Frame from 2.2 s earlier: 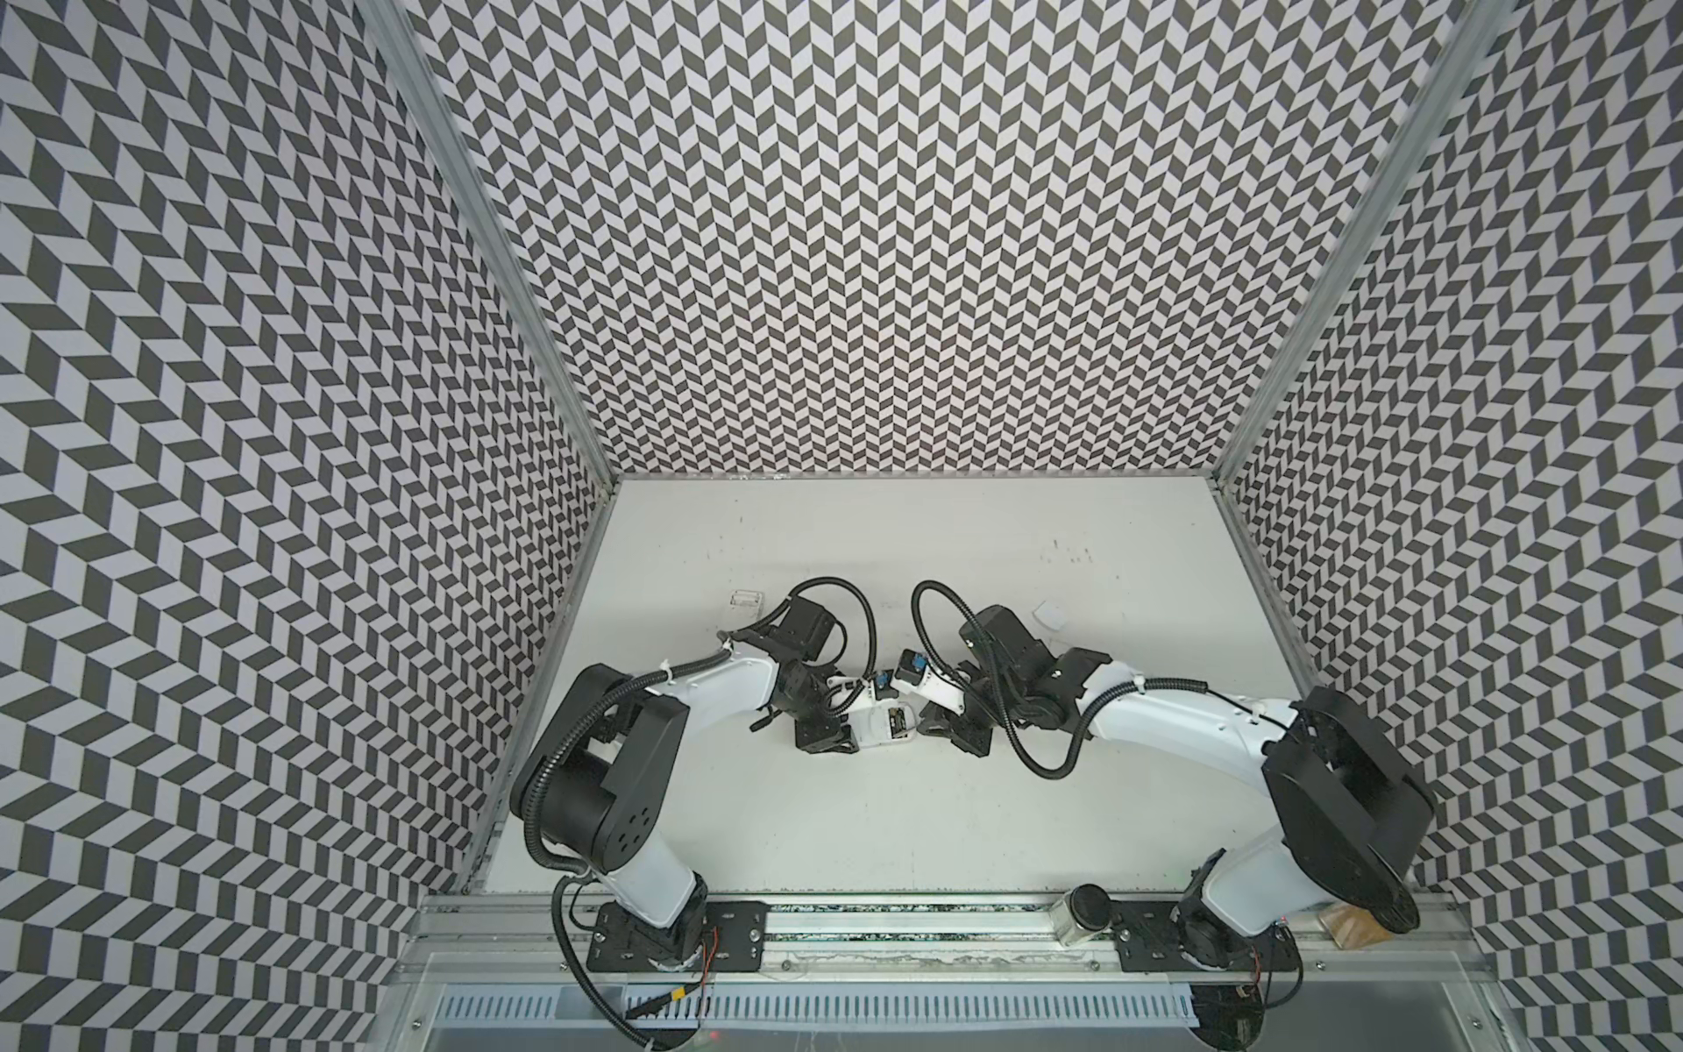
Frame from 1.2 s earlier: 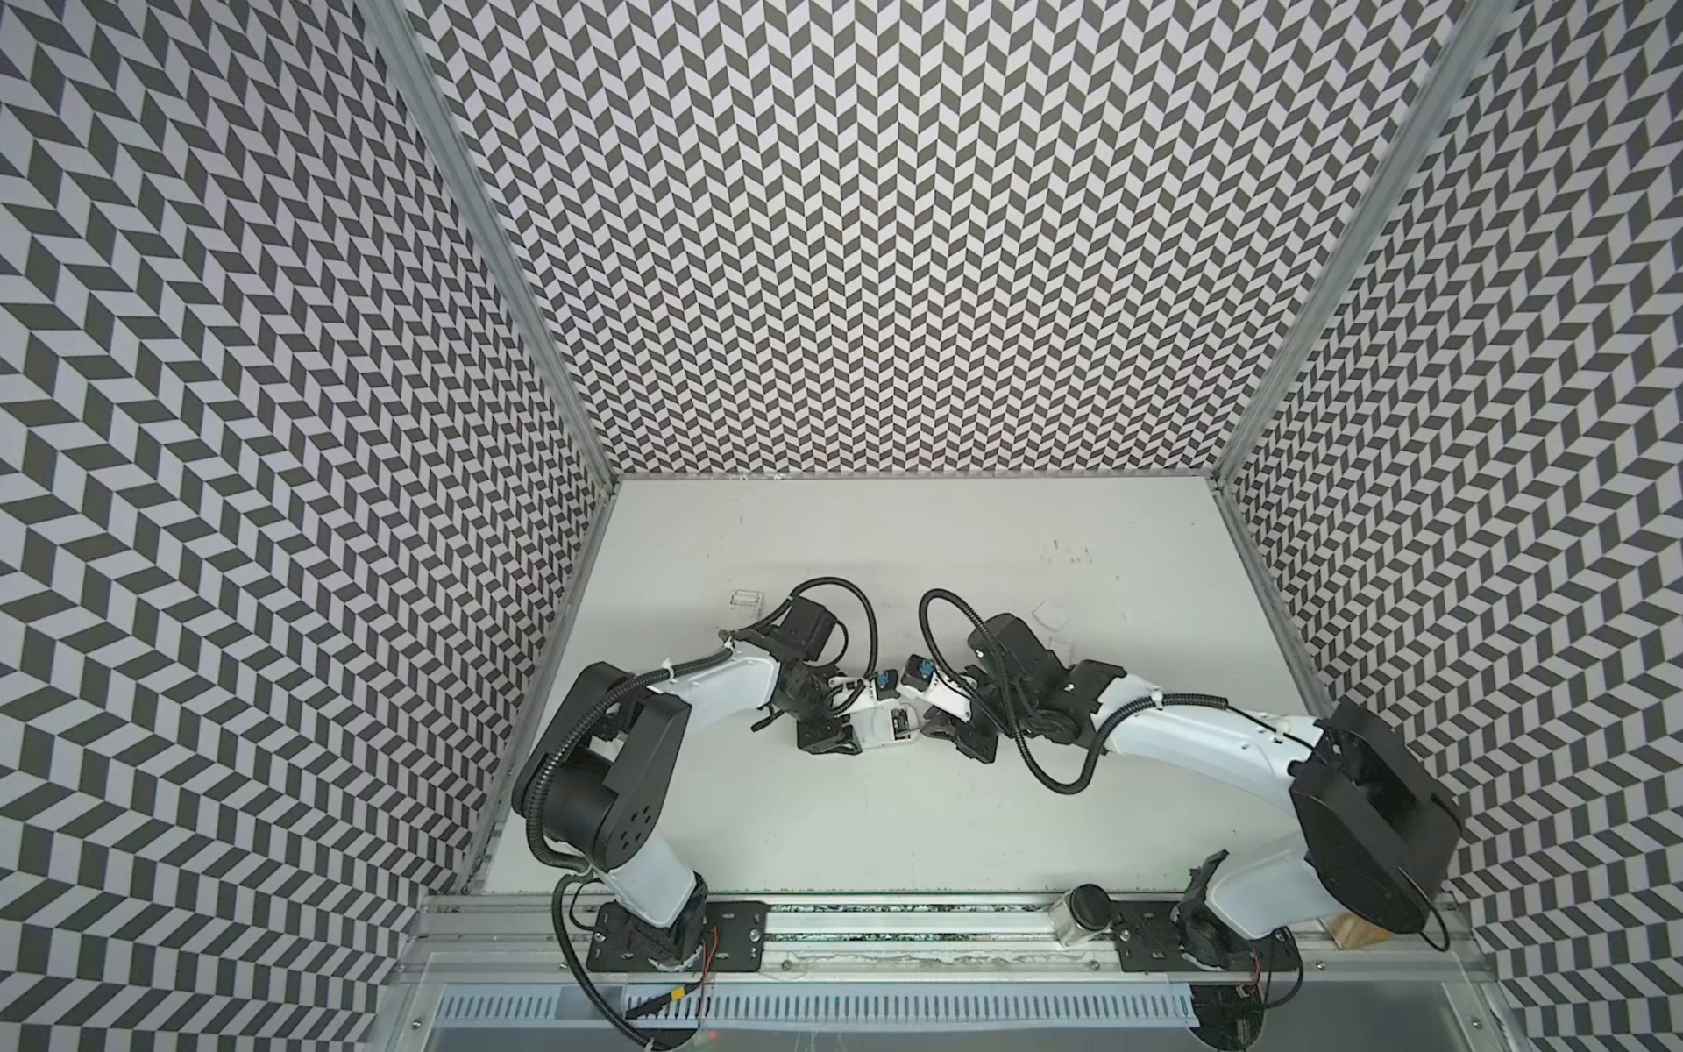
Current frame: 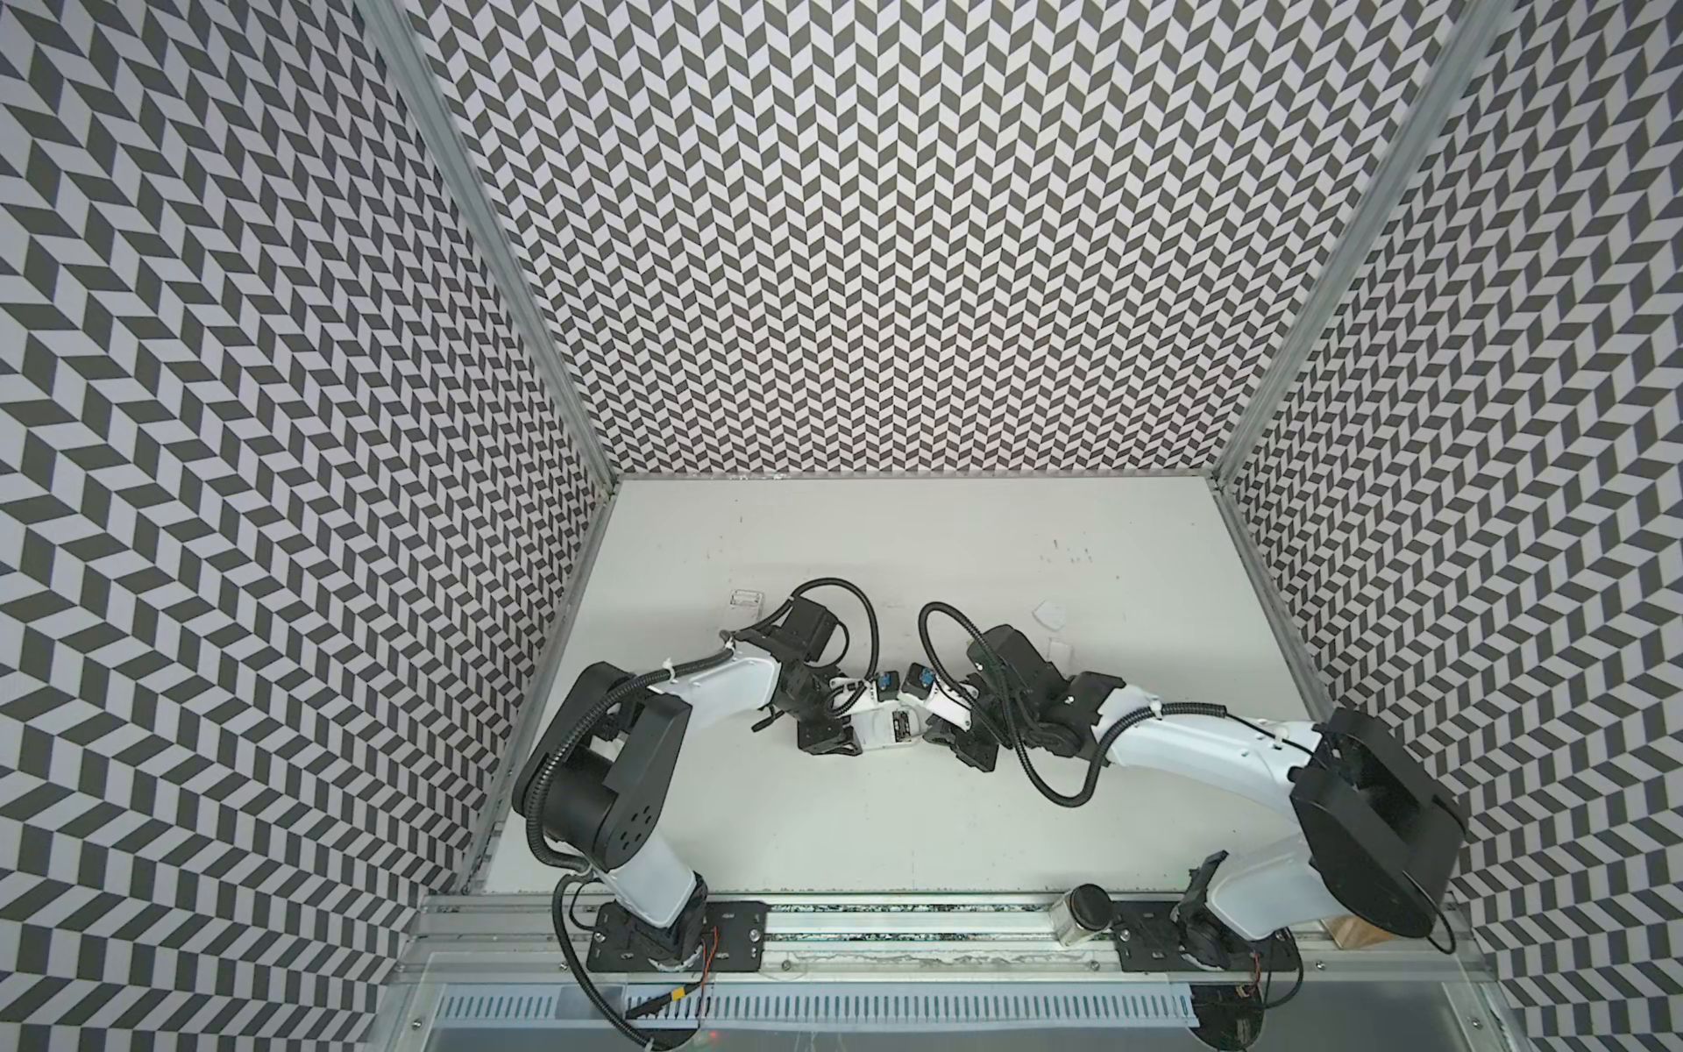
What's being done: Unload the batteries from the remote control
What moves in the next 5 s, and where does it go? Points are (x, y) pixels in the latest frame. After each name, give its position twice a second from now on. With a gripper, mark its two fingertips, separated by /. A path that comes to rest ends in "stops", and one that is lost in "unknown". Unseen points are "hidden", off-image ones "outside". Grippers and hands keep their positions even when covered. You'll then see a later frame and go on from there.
clear-handled screwdriver: (947, 734) (947, 742) (947, 707) (957, 686) (970, 668) (986, 676) (989, 671) (994, 667) (1001, 667) (1011, 672) (985, 700)
black battery: (902, 715) (902, 715) (904, 715) (906, 715) (907, 715) (907, 715) (905, 715) (924, 664) (936, 638) (936, 650) (936, 652)
robot's left gripper: (855, 719)/(857, 750) (854, 717)/(857, 748) (852, 714)/(856, 745) (856, 711)/(861, 755) (892, 671)/(900, 713) (899, 678)/(905, 702) (898, 691)/(901, 705) (919, 660)/(920, 665) (942, 618)/(946, 621) (924, 641)/(933, 645) (900, 620)/(922, 631)
robot's right gripper: (927, 735)/(930, 724) (926, 734)/(930, 723) (922, 700)/(927, 689) (929, 677)/(935, 667) (959, 667)/(966, 658) (972, 673)/(980, 664) (977, 670)/(984, 662) (983, 664)/(990, 656) (1000, 660)/(1008, 652) (1002, 662)/(1011, 654) (980, 694)/(987, 685)

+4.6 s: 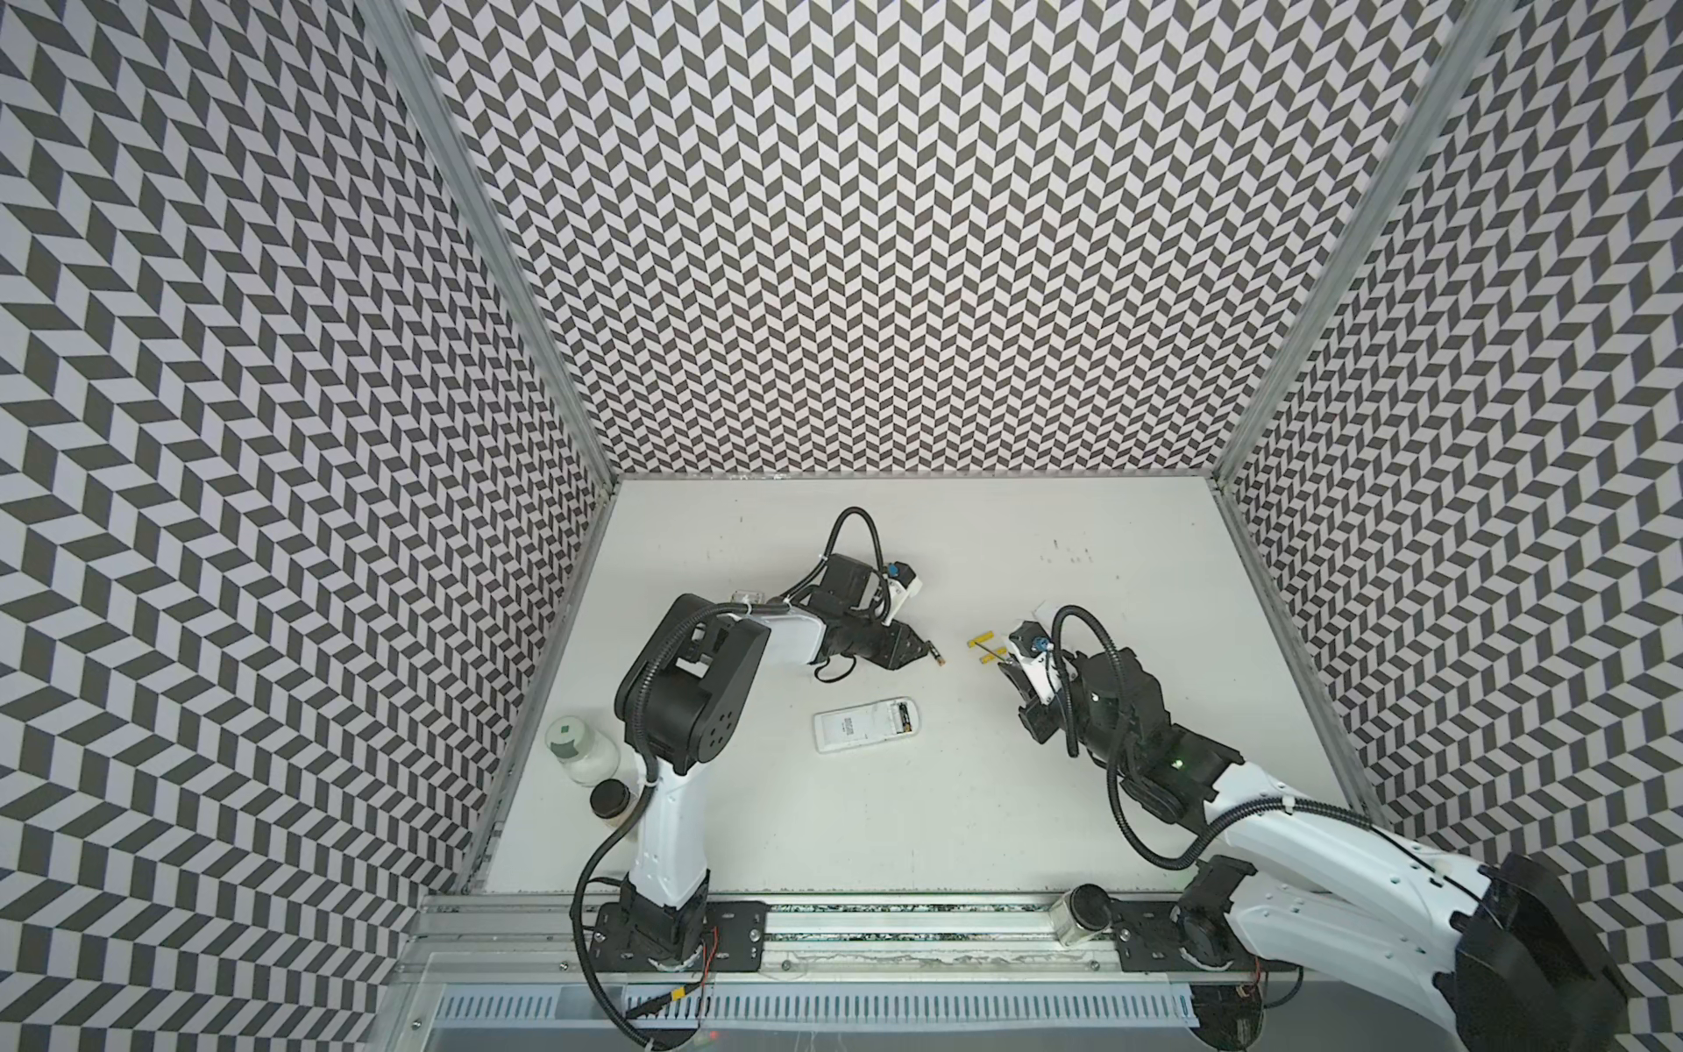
clear-handled screwdriver: (1012, 673) (979, 707) (955, 734) (949, 734) (908, 697) (872, 706) (890, 706) (871, 714) (852, 724) stops
black battery: (902, 715) (902, 715) (902, 715) (902, 715) (863, 689) (817, 717) stops
robot's left gripper: (919, 646)/(928, 650) (888, 601)/(914, 616) (814, 582)/(856, 606) (793, 573)/(838, 597) (785, 571)/(831, 596) (783, 553)/(823, 595) (805, 624)/(806, 688) (805, 675)/(798, 736) (802, 700)/(792, 754) (813, 707)/(801, 755) (815, 718)/(806, 751)
robot's right gripper: (1002, 664)/(1010, 656) (971, 708)/(976, 698) (942, 742)/(945, 732) (935, 740)/(938, 729) (906, 696)/(910, 686) (858, 705)/(861, 694) (882, 710)/(885, 699) (870, 726)/(870, 714) (854, 736)/(851, 725) stops

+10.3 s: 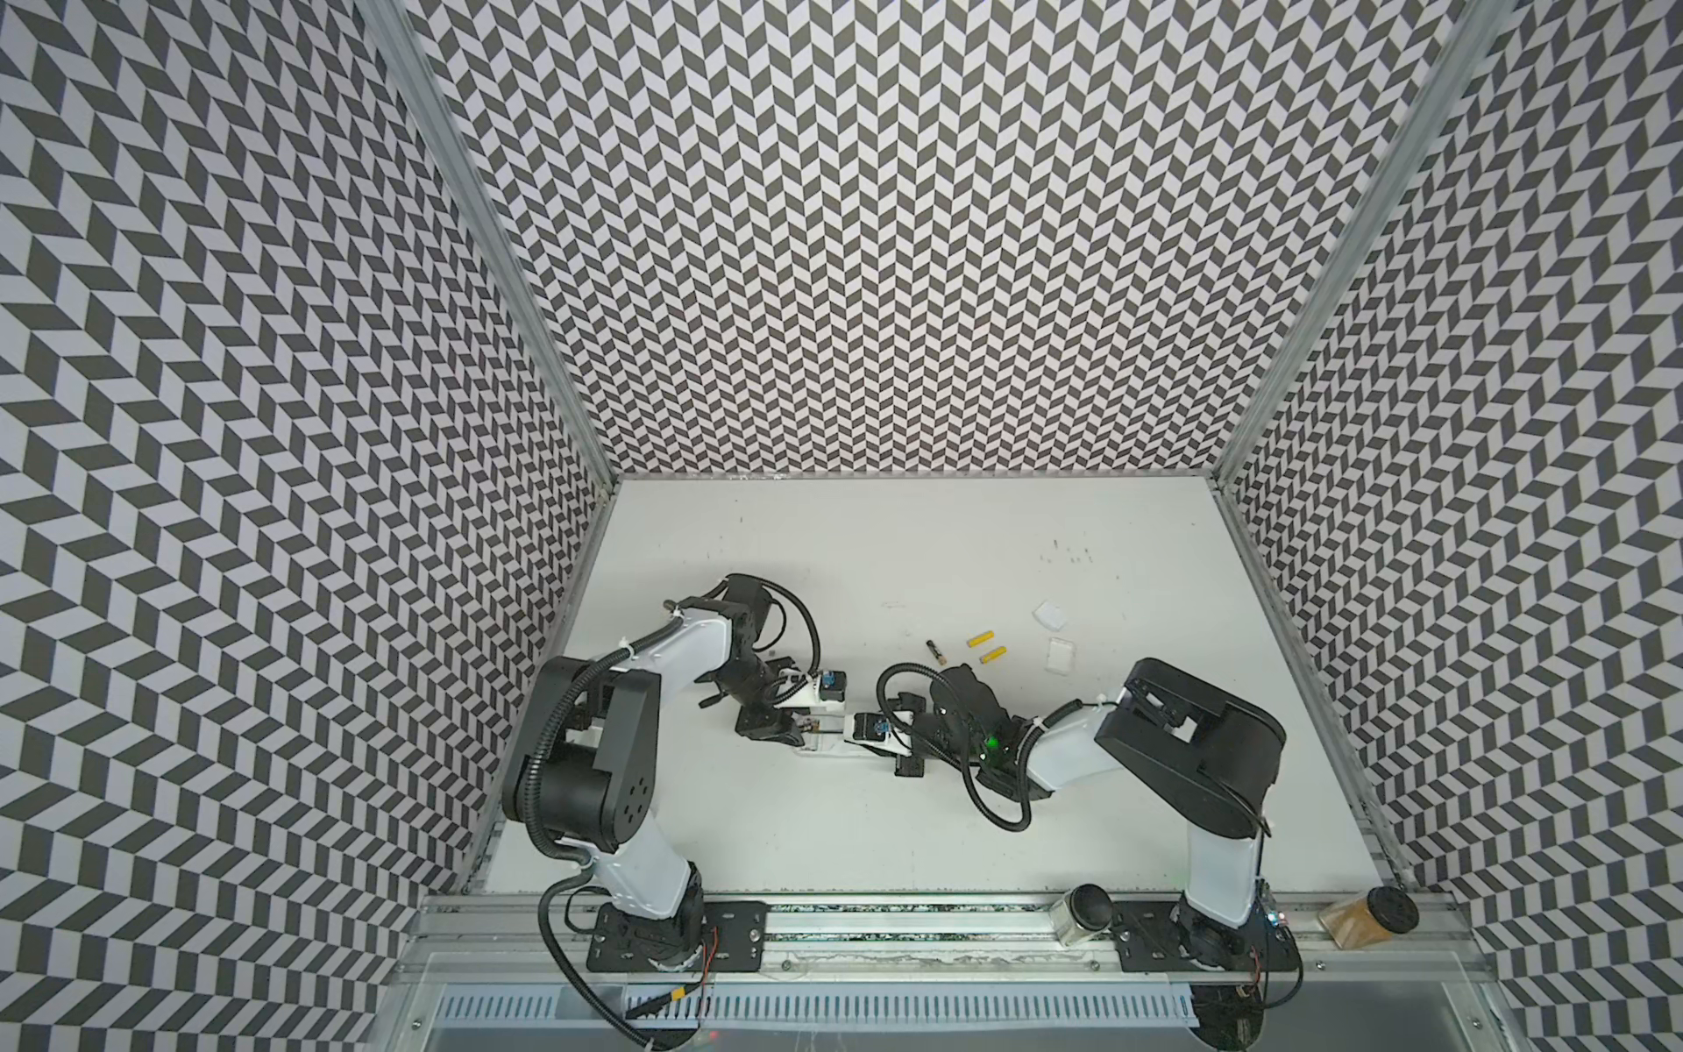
clear-handled screwdriver: (855, 736) (855, 736) (855, 736) (903, 688) (959, 646) (1031, 634) (1041, 635) (1041, 639) (1039, 640) (1019, 650) (965, 679)
black battery: (799, 729) (799, 718) (799, 713) (839, 665) (881, 623) (920, 614) (910, 634) (910, 645) stops
robot's left gripper: (807, 716)/(802, 745) (804, 718)/(802, 731) (802, 717)/(801, 722) (822, 660)/(821, 664) (876, 622)/(876, 627) (914, 605)/(915, 609) (906, 630)/(909, 633) (907, 646)/(910, 648) (901, 643)/(914, 649) (885, 602)/(915, 620) (831, 550)/(876, 584)
robot's right gripper: (846, 739)/(847, 727) (847, 738)/(847, 726) (847, 738)/(848, 726) (872, 704)/(874, 693) (956, 643)/(963, 633) (1031, 637)/(1041, 631) (1036, 636)/(1046, 630) (1036, 642)/(1046, 636) (1034, 644)/(1044, 638) (1013, 652)/(1022, 646) (959, 690)/(965, 682)

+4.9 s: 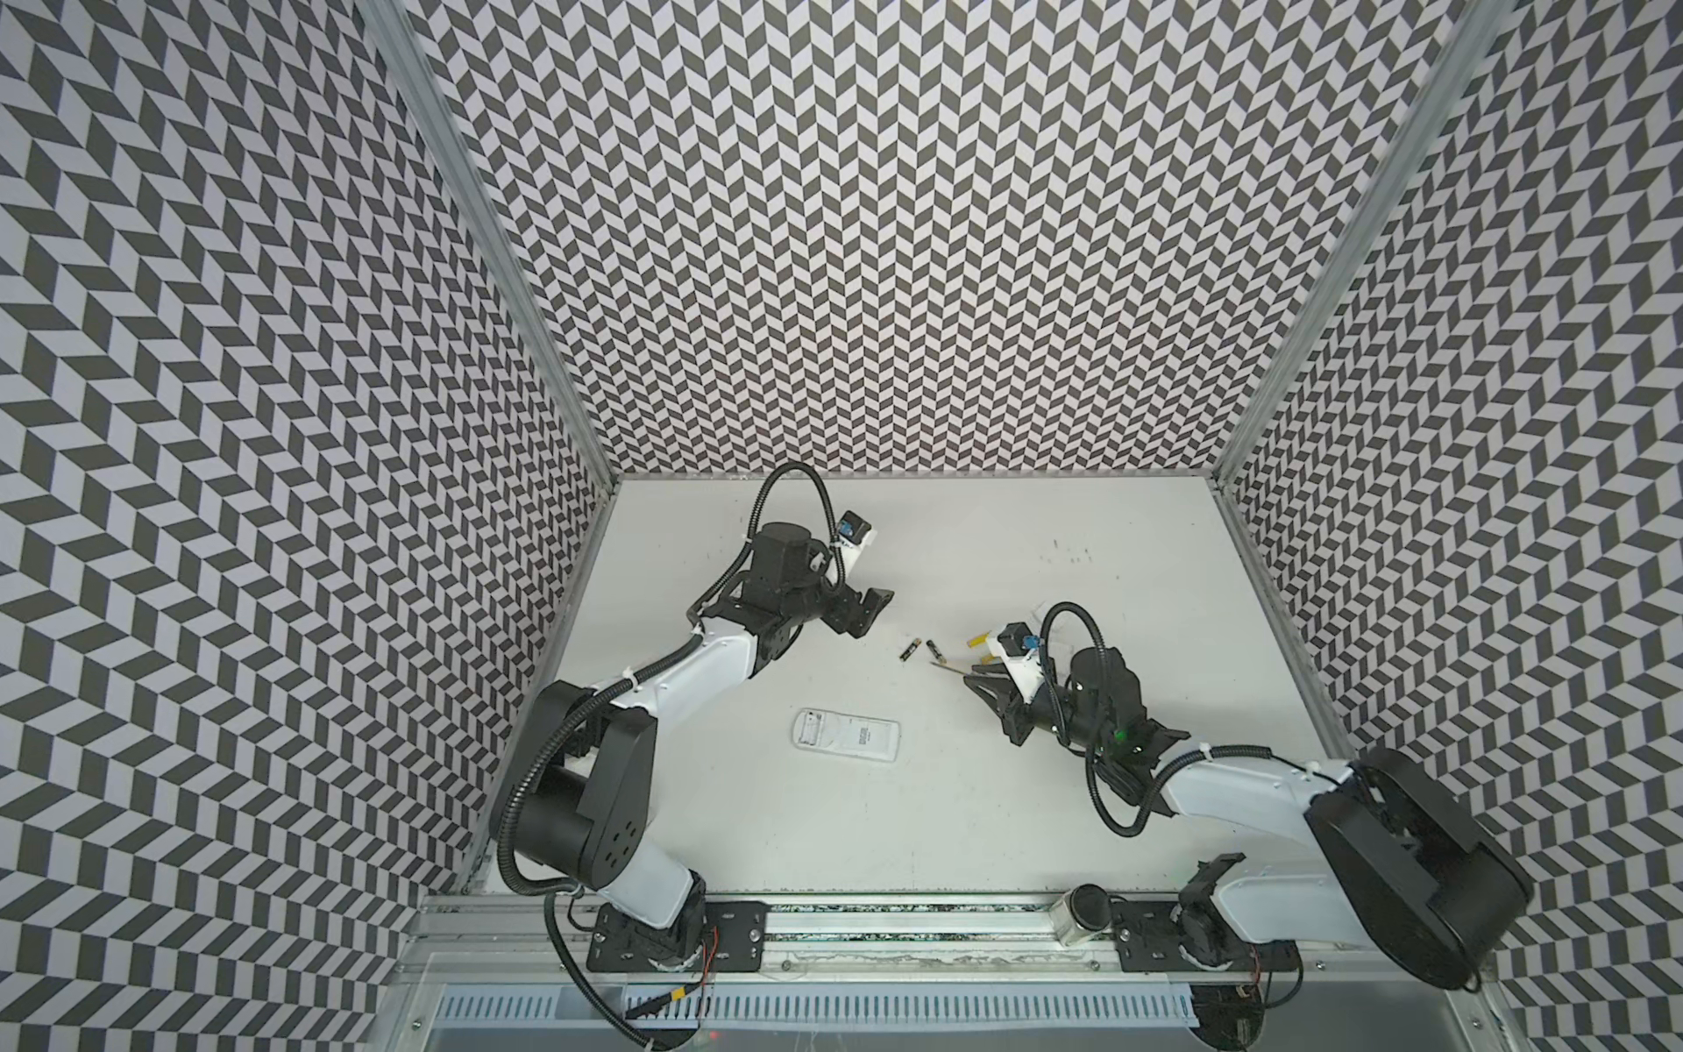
clear-handled screwdriver: (970, 673) (950, 700) (950, 715) (941, 734) stops
robot's left gripper: (847, 560)/(889, 593) (813, 542)/(862, 578) (800, 537)/(852, 572) (789, 535)/(841, 568) (758, 535)/(813, 563) (728, 548)/(785, 569) (711, 583)/(771, 600) (712, 595)/(771, 610) (708, 604)/(769, 621) (690, 598)/(754, 608) (688, 595)/(751, 607)
robot's right gripper: (965, 679)/(971, 671) (944, 707)/(949, 700) (942, 711)/(950, 698) (940, 705)/(950, 689) (950, 663)/(984, 626) (1002, 626)/(1068, 597) (1073, 611)/(1150, 603) (1114, 622)/(1191, 627) (1127, 620)/(1202, 629) (1127, 616)/(1202, 624) (1111, 601)/(1182, 605)

